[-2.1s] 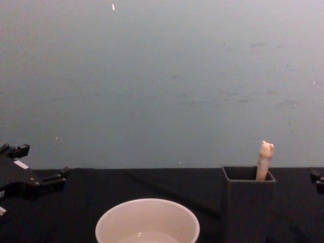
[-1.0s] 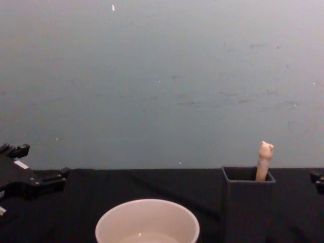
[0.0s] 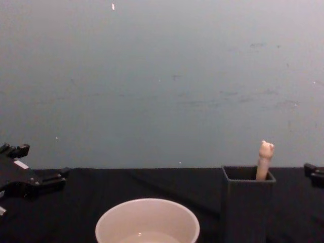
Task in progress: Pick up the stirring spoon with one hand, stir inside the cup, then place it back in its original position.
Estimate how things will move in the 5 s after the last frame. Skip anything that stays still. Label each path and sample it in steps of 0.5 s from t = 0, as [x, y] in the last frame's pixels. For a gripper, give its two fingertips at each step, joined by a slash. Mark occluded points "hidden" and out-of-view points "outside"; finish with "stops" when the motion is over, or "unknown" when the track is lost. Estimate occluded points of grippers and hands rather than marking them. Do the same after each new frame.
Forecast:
metal spoon with bear-shaped handle: [257, 193] [257, 193] [257, 193] [257, 193] [257, 193] [258, 193] [260, 173] [261, 139] [246, 103] [215, 126] [180, 164]
robot's right gripper: [310, 169]/outside [284, 173]/[318, 158] [253, 167]/[287, 154] [238, 159]/[272, 148] [240, 158]/[270, 148] [249, 156]/[262, 151] [249, 148]/[257, 146] [255, 101]/[263, 99] [250, 49]/[258, 48] [182, 73]/[189, 70] [143, 135]/[151, 129]

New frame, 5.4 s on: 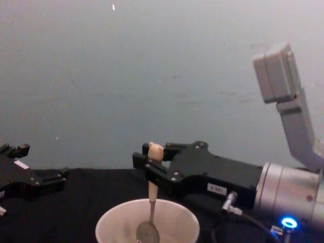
metal spoon with bear-shaped handle: [152, 195] [158, 199] [170, 199] [158, 211] [147, 201] [160, 198] [172, 206] [155, 218] [150, 199] [158, 191] [168, 200]
robot's right gripper: [138, 158]/[145, 152] [145, 163]/[152, 157] [161, 158]/[168, 151] [140, 173]/[147, 166] [133, 160]/[140, 154] [147, 157]/[155, 152] [163, 165]/[170, 158] [137, 179]/[145, 171] [130, 159]/[138, 153] [145, 152]/[152, 147] [160, 156]/[168, 151]

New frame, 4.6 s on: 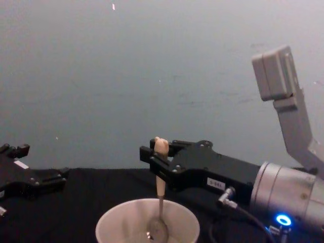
metal spoon with bear-shaped handle: [160, 191] [169, 204] [161, 205] [145, 193] [158, 191] [173, 194] [148, 211] [142, 198] [152, 191] [159, 174] [164, 153]
robot's right gripper: [145, 152]/[153, 147] [161, 159]/[169, 153] [130, 172]/[138, 165] [129, 151]/[137, 146] [142, 150]/[150, 146] [156, 153]/[163, 148] [130, 172]/[139, 166] [119, 157]/[128, 152] [139, 151]/[146, 147] [139, 151]/[147, 146] [138, 145]/[146, 141]

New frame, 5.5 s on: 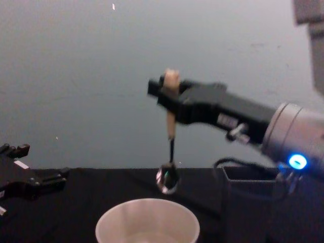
metal spoon with bear-shaped handle: [170, 132] [223, 92] [246, 111] [246, 139] [245, 171] [243, 185] [243, 188] [247, 193] [255, 193] stops
robot's right gripper: [154, 86]/[163, 83] [209, 45]/[217, 43] [231, 65]/[240, 63] [235, 95]/[243, 94] [234, 127]/[243, 126] [233, 143]/[241, 142] [233, 146]/[241, 145] [226, 146]/[245, 144] [218, 147]/[253, 143] [228, 108]/[264, 105] [288, 110]/outside

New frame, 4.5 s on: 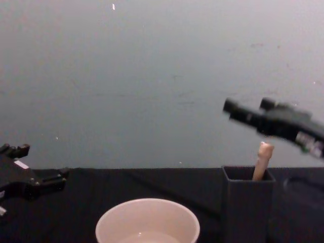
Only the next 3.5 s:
robot's right gripper: [228, 108]/[264, 105] [288, 110]/outside [281, 180]/[319, 168] [280, 184]/[317, 172] stops

